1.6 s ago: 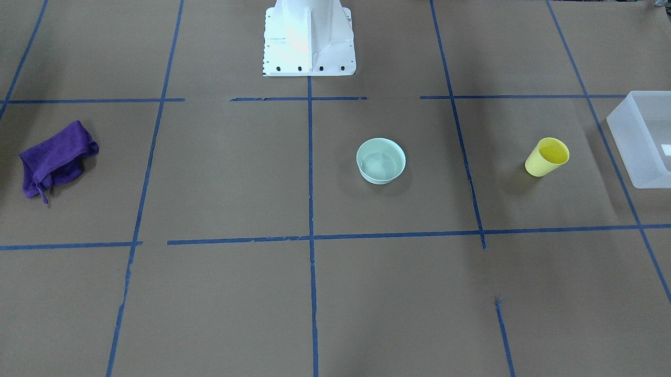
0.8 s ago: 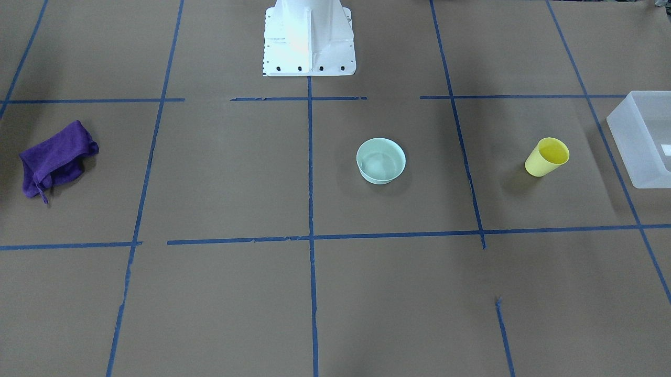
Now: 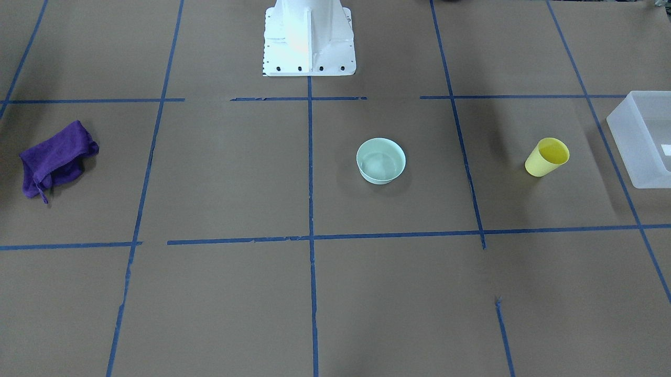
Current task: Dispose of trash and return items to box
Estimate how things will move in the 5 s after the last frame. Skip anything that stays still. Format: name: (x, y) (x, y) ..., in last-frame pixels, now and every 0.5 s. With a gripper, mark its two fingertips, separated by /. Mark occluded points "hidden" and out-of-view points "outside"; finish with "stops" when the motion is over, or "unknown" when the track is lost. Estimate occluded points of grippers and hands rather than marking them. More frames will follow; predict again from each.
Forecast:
yellow cup: (546, 157) (546, 157) (546, 157) (546, 157) (546, 157) (577, 146) (610, 135) (636, 126) hidden hidden (665, 125)
robot's left gripper: outside outside/(633, 138) (614, 157)/(579, 150) (593, 156)/(571, 153) (574, 155)/(555, 152) (561, 152)/(560, 152) (597, 137)/(596, 136) outside outside outside outside

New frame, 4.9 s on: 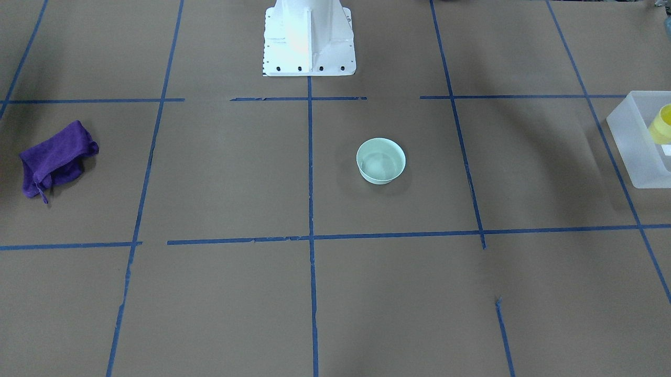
robot's left gripper: outside outside/(667, 125) outside/(660, 121) outside/(666, 128) outside/(669, 130) outside/(669, 131) outside/(669, 131) outside/(670, 132) outside/(670, 132) outside/(670, 132) outside/(659, 136)
robot's right gripper: outside outside outside (9, 141)/outside (85, 149)/(43, 158) (95, 150)/(61, 156) (74, 155)/(70, 156) (23, 155)/(19, 156) outside outside outside

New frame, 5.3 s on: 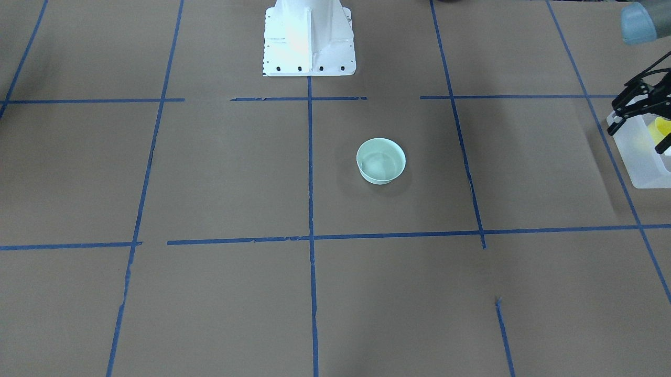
pale green bowl: (381, 160) (381, 160) (380, 160) (379, 160) (378, 160) (434, 153) (523, 143) (623, 138) hidden hidden hidden
robot's left gripper: (656, 152)/(611, 135) (546, 149)/(509, 138) (461, 145)/(426, 143) (416, 154)/(392, 159) (408, 156)/(393, 159) (406, 146)/(405, 146) (501, 145)/(500, 144) outside outside outside outside

